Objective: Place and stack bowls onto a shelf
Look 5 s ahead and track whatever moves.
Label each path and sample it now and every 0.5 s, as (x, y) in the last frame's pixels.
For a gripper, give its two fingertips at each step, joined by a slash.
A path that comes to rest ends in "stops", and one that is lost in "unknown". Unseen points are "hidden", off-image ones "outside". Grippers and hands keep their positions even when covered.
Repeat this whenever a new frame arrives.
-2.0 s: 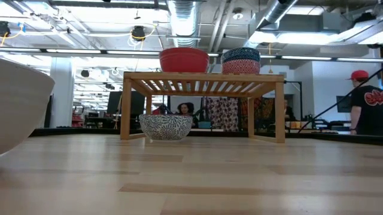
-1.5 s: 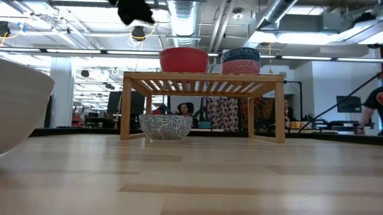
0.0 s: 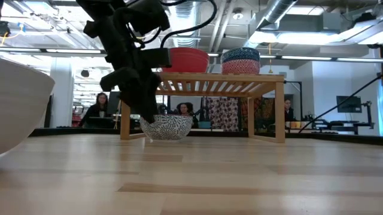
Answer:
black-and-white floral bowl: (166, 127) (164, 108) (168, 86) (194, 56) (221, 25) (228, 28) (234, 31) (235, 44) stops
robot's left gripper: (156, 117)/(151, 120) (153, 122)/(152, 122) (157, 55)/(157, 55) outside (217, 19)/(217, 19) (223, 16)/(223, 16) (230, 27)/(230, 27) (229, 43)/(229, 43) stops

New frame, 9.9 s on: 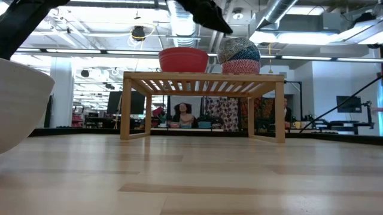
robot's left gripper: (231, 31)/(229, 32) outside (234, 4)/(234, 4) (231, 22)/(231, 22) (228, 37)/(228, 37) (228, 45)/(228, 45) (230, 48)/(230, 48) (230, 40)/(230, 40) (235, 29)/(235, 29) (239, 22)/(239, 22) (240, 31)/(240, 31)
robot's right gripper: outside outside outside outside outside outside outside/(250, 4) (254, 24)/(257, 27) (253, 15)/(253, 15) (252, 10)/(252, 10) (248, 21)/(248, 21)

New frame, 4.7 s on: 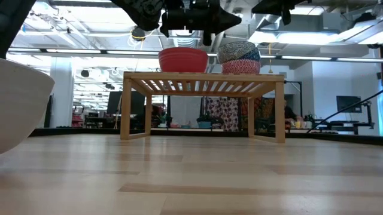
robot's left gripper: (240, 19)/(240, 19) (238, 36)/(238, 36) (234, 44)/(234, 44) (231, 48)/(231, 48) (231, 48)/(231, 48) (223, 18)/(223, 18) outside outside outside outside outside
robot's right gripper: (252, 10)/(252, 10) (243, 29)/(243, 30) (252, 49)/(252, 49) (254, 57)/(254, 57) (259, 53)/(259, 53) (264, 35)/(264, 35) outside/(243, 3) (221, 8)/(223, 20) (225, 26)/(228, 33) (226, 53)/(230, 57) (229, 50)/(230, 50)

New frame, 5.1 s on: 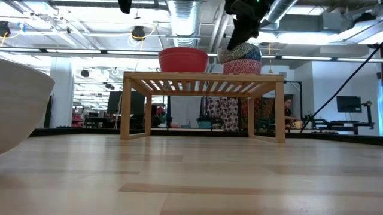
black-and-white floral bowl: (237, 54) (233, 46) (222, 16) (228, 13) (238, 38) (226, 102) (205, 124) (204, 128) stops
robot's right gripper: (229, 49)/(229, 50) (224, 40)/(224, 41) (216, 8)/(216, 8) outside (244, 20)/(243, 21) (225, 88)/(224, 89) (203, 115)/(203, 116) (198, 105)/(197, 107) (230, 74)/(223, 83) (264, 41)/(265, 52) (245, 24)/(249, 31)

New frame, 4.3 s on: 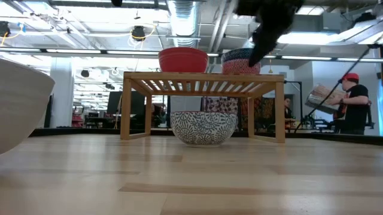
blue patterned bowl: (241, 59) (241, 59) (241, 59) (241, 59) (242, 60) (244, 61) (240, 46) (247, 24) (265, 47) (284, 100) (293, 123)
robot's right gripper: (254, 57)/(251, 66) (250, 12)/(255, 23) (240, 38)/(241, 43) (238, 53)/(239, 55) (241, 58)/(242, 59) (241, 58)/(242, 59) (236, 40)/(236, 41) outside (302, 70)/(302, 71) (283, 103)/(283, 103) (287, 111)/(287, 112)

